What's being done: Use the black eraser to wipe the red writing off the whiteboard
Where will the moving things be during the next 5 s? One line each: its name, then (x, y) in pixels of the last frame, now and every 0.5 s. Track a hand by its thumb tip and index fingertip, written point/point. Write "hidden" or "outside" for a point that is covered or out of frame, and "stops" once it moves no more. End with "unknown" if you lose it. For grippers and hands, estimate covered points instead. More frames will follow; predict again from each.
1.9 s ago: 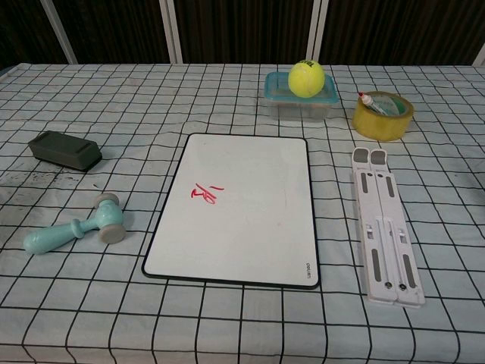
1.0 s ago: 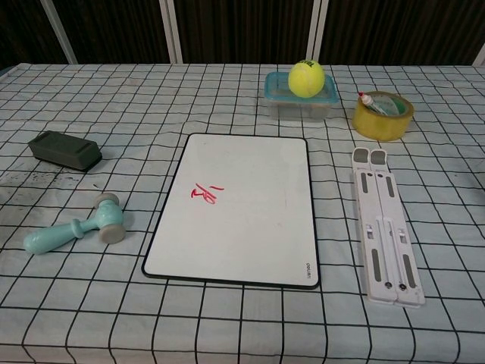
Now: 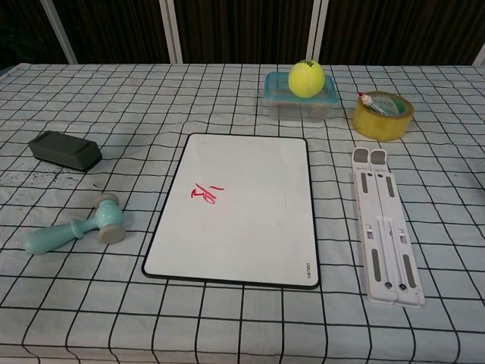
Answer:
black eraser: (65, 151) (65, 151) (65, 151) (65, 151) (65, 151) (65, 151) (66, 151) (66, 152) (75, 141) (104, 122) (169, 136)
left robot hand: outside (30, 127)/(67, 93) (41, 143)/(74, 113) (48, 153)/(79, 122) (52, 159)/(81, 132) (55, 161)/(82, 138) (56, 159)/(80, 139) (57, 160)/(80, 140) (66, 149)/(89, 128) (93, 131)/(117, 107) (158, 145)/(182, 120)

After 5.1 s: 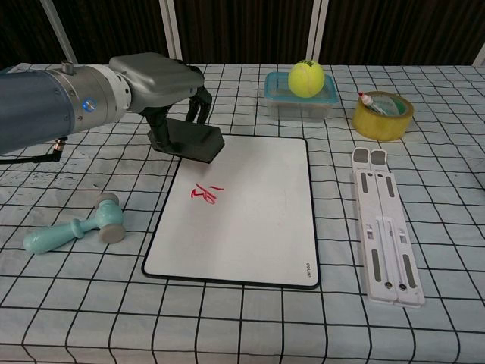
black eraser: (186, 140) (207, 158) (211, 171) (209, 183) (205, 192) (212, 181) (213, 156) (184, 124) (92, 110) (62, 122) (79, 141)
left robot hand: (176, 149)/(200, 124) (197, 168)/(221, 143) (201, 180)/(226, 157) (197, 191)/(225, 169) (191, 201)/(221, 178) (201, 191)/(228, 167) (204, 168)/(229, 142) (174, 137)/(200, 110) (83, 123)/(110, 95) (53, 135)/(80, 107) (70, 157)/(100, 119)

